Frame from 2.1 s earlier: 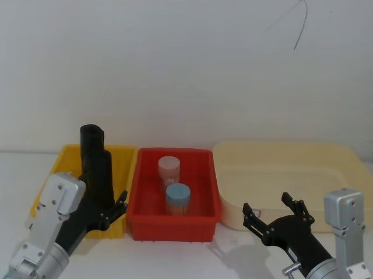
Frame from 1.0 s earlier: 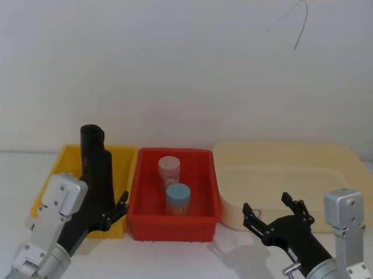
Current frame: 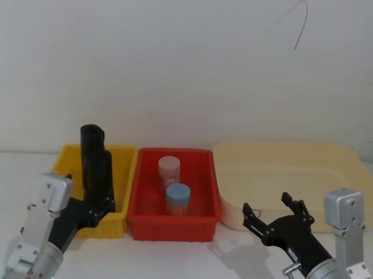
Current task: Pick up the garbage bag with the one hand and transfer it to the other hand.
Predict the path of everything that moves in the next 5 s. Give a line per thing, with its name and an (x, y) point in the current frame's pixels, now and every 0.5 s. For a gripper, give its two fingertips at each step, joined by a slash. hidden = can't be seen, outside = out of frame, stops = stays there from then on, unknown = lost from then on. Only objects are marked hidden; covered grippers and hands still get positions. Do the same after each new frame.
black garbage bag roll: (99, 184) (99, 184) (99, 184) (98, 182) (98, 180) (101, 153) (132, 137) (178, 142) (209, 150) (219, 154) (222, 155)
robot's left gripper: (74, 177)/(112, 191) (71, 175)/(110, 187) (80, 169)/(117, 178) (91, 161)/(121, 169) (93, 152)/(113, 157) (99, 125)/(116, 130) (133, 108)/(149, 115) (185, 114)/(200, 122) (213, 122)/(227, 130) (224, 126)/(238, 134) (227, 127)/(241, 135)
robot's right gripper: (245, 205)/(282, 194) (245, 205)/(282, 194) (245, 205)/(282, 194) (245, 205)/(282, 194) (245, 205)/(282, 194) (245, 205)/(282, 194) (245, 205)/(282, 194) (245, 205)/(282, 194) (245, 205)/(282, 194) (244, 204)/(281, 193) (231, 193)/(267, 178)

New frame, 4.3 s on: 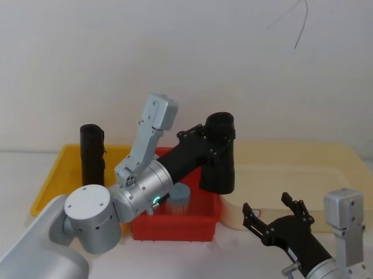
black garbage bag roll: (219, 153) (221, 154) (223, 156) (225, 156) (225, 156) (225, 156) (227, 156) (229, 155) (242, 153) (284, 147) (302, 174)
robot's left gripper: (221, 125)/(235, 133) (226, 127)/(240, 135) (228, 127)/(242, 135) (228, 127)/(242, 135) (228, 127)/(242, 135) (228, 127)/(242, 135) (228, 127)/(242, 135) (226, 126)/(246, 137) (220, 123)/(251, 141) stops
robot's right gripper: (245, 205)/(282, 194) (237, 197)/(274, 183) (219, 188)/(254, 173) (207, 183)/(241, 168) (211, 175)/(244, 161) (207, 174)/(238, 160) (208, 171)/(225, 163) (209, 168)/(225, 161) (226, 163)/(243, 158) (267, 154)/(284, 152) (305, 160)/(334, 160)

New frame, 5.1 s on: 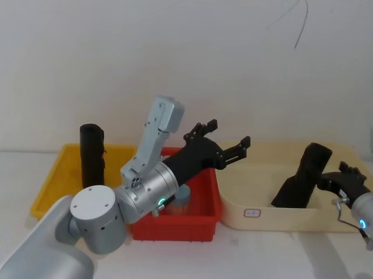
black garbage bag roll: (304, 181) (306, 184) (309, 187) (311, 189) stops
blue-lidded toothpick jar: (178, 201) (178, 201) (178, 201) (178, 201) (178, 201) (178, 201) (178, 201) (178, 201) (178, 201) (183, 194) (188, 185)
robot's left gripper: (219, 123)/(251, 141) (195, 116)/(228, 132) (148, 112)/(184, 124) (94, 117)/(132, 124) (48, 125)/(89, 128) (33, 128)/(75, 130) (28, 129)/(71, 130) stops
robot's right gripper: (307, 163)/(339, 162) (287, 173)/(322, 170) (236, 178)/(270, 170) (187, 183)/(220, 169) (168, 191)/(200, 174) (173, 193)/(203, 177) (167, 195)/(196, 178) (164, 196)/(192, 180) (166, 193)/(193, 177) (169, 194)/(187, 183) (173, 187)/(191, 176)

